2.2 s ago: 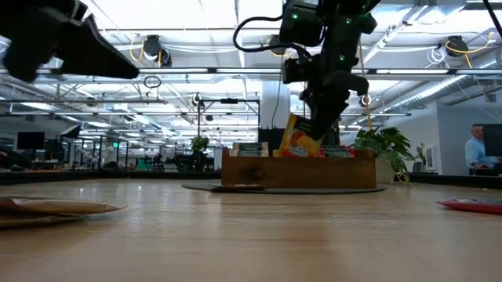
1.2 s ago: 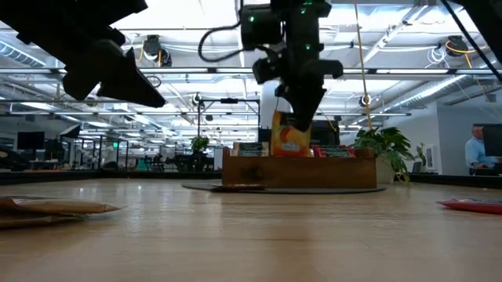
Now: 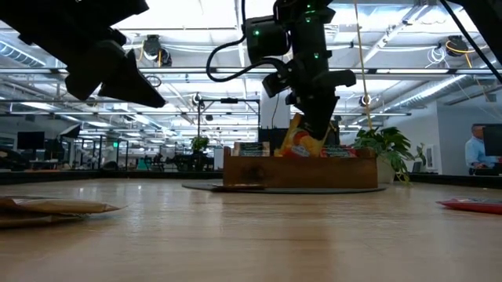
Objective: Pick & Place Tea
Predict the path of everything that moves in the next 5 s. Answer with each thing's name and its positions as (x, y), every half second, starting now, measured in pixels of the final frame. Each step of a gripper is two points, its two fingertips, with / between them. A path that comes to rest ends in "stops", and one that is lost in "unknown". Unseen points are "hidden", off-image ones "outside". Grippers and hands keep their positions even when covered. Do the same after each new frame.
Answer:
yellow tea packet: (302, 141) (300, 145) (299, 153) (298, 161) (298, 161) (298, 161) (297, 162) (299, 164) (301, 164) (306, 155) (302, 159)
robot's right gripper: (327, 146)/(327, 146) (324, 153)/(324, 153) (313, 158)/(311, 158) (297, 155)/(292, 152) (285, 152)/(283, 151) (289, 138)/(288, 137) (298, 153)/(296, 152) (293, 157)/(290, 156) (298, 163)/(297, 162) (298, 143)/(298, 143) (291, 152)/(290, 151)

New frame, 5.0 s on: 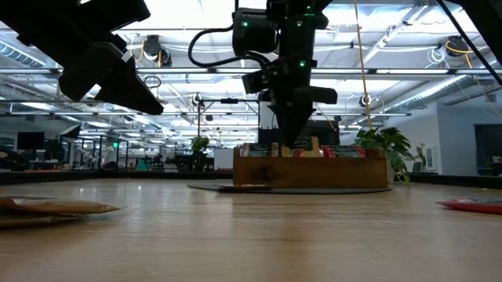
tan tea packet: (55, 205) (55, 205) (55, 205) (55, 205) (55, 205) (56, 205) (59, 205) (63, 206) (65, 206) stops
robot's left gripper: (165, 112)/(165, 113) (162, 111)/(162, 112) (150, 127)/(149, 128) (71, 139)/(66, 137) outside outside (34, 174)/outside (16, 183)/outside (18, 177)/(17, 177) (44, 137)/(43, 137) (56, 160)/(55, 155)
robot's right gripper: (291, 152)/(290, 151) (290, 135)/(286, 132) (283, 95)/(282, 95) (319, 100)/(319, 100) (243, 90)/(243, 90) (147, 185)/(147, 185) (148, 186)/(148, 186) (149, 189)/(149, 189) (149, 191)/(149, 191) (137, 197)/(137, 197) (135, 192)/(135, 192)

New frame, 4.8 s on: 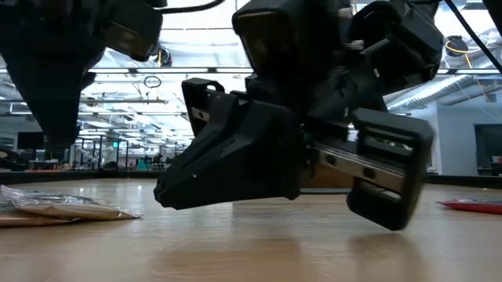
tan tea packet: (69, 206) (69, 207) (78, 208) (87, 209) (91, 209) (94, 209) (95, 210) (95, 210) (95, 209) (123, 132) (157, 93)
tan tea packet: (17, 217) (17, 217) (20, 219) (21, 220) (19, 220) (18, 219) (20, 220) (23, 222) (26, 225) stops
robot's left gripper: (56, 152)/(55, 149) (35, 211)/(34, 199) (39, 220)/(42, 200) (71, 216)/(76, 198) (92, 208)/(95, 191) (95, 205)/(95, 204) (69, 216)/(67, 208) (65, 214)/(60, 204) (69, 212)/(68, 212) (69, 148)/(69, 148) (140, 50)/(140, 50)
robot's right gripper: (142, 200)/(142, 200) (120, 169)/(120, 169) (117, 187)/(117, 187) (112, 198)/(112, 198) (118, 216)/(118, 216) (120, 219)/(120, 219) (122, 223)/(122, 223) (122, 221)/(122, 221) (121, 222)/(121, 222) (158, 145)/(157, 144) (249, 40)/(248, 40)

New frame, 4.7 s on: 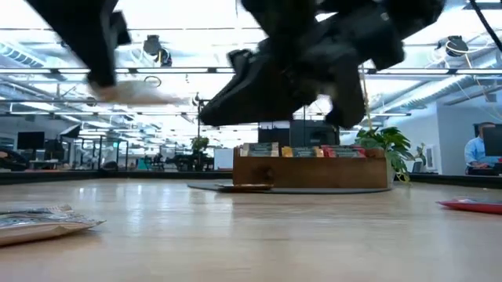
tan tea packet: (137, 94) (170, 92) (205, 89) (235, 84) (245, 87) (253, 101) (264, 114) (266, 104) (269, 93) (266, 92) (258, 97)
robot's left gripper: (110, 94)/(110, 93) (150, 61)/(150, 61) (185, 79)/(185, 79) (217, 79)/(217, 79) (229, 77)/(229, 77) (220, 68)/(218, 73) (216, 35)/(218, 24) (253, 71)/(255, 70) (254, 77)/(254, 77) (251, 91)/(251, 91) (235, 82)/(235, 82)
robot's right gripper: (195, 127)/(195, 126) (260, 5)/(256, 13) (257, 53)/(251, 88) (246, 58)/(241, 93) (243, 82)/(241, 94) (248, 100)/(248, 101) (267, 89)/(267, 89) (269, 93)/(269, 93) (269, 87)/(269, 87) (276, 117)/(274, 116) (291, 151)/(286, 148)

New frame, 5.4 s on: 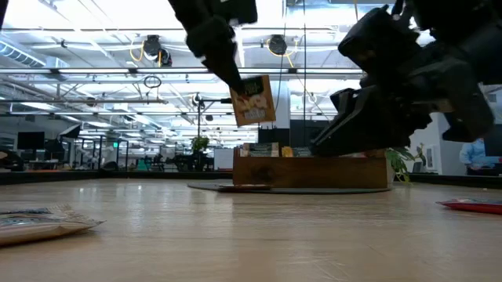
tan tea packet: (253, 100) (258, 125) (257, 154) (255, 164) (256, 165) (256, 165) (256, 165) (257, 165) (263, 165) stops
tan tea packet: (244, 187) (244, 187) (244, 187) (244, 187) (244, 187) (244, 187) (244, 187) (245, 188) (243, 192) (207, 202) (208, 202)
robot's left gripper: (243, 93)/(243, 93) (249, 122)/(249, 122) (249, 151)/(249, 151) (252, 150)/(253, 151) (256, 119)/(258, 119) (275, 88)/(274, 87) (249, 137)/(249, 137) (239, 189)/(239, 189) (214, 227)/(213, 227) (201, 162)/(197, 162) (295, 91)/(294, 91)
robot's right gripper: (310, 161)/(308, 160) (322, 143)/(321, 143) (350, 110)/(350, 110) (366, 106)/(366, 106) (367, 108)/(367, 108) (373, 121)/(373, 121) (373, 120)/(373, 120) (372, 119)/(372, 119) (373, 120)/(373, 120) (371, 117)/(371, 117) (441, 135)/(441, 135)

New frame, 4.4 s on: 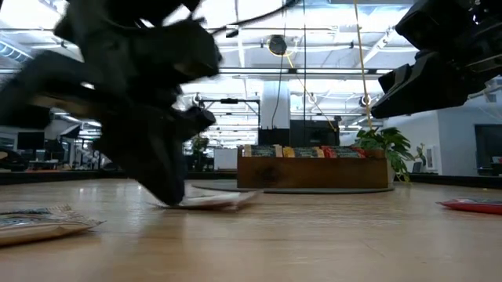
red tea packet: (488, 206) (488, 206) (488, 206) (466, 205) (428, 204) (428, 204) (427, 204) (418, 204) (410, 205) (396, 198) (395, 199)
robot's left gripper: (179, 208)/(175, 209) (278, 68)/(277, 67) (381, 145)/(382, 145) (373, 160)/(373, 160) (391, 138)/(392, 138) (370, 152)/(371, 152) (373, 186)/(384, 184) (355, 204)/(375, 196) (351, 207)/(370, 201) (350, 208)/(369, 202) (350, 205)/(367, 198)
robot's right gripper: (372, 119)/(372, 119) (415, 119)/(415, 119) outside outside (449, 190)/(449, 190) (468, 181)/(468, 181) (437, 220)/(437, 220) (441, 265)/(441, 265) (411, 186)/(411, 186) (424, 238)/(424, 238) (457, 280)/(457, 280)

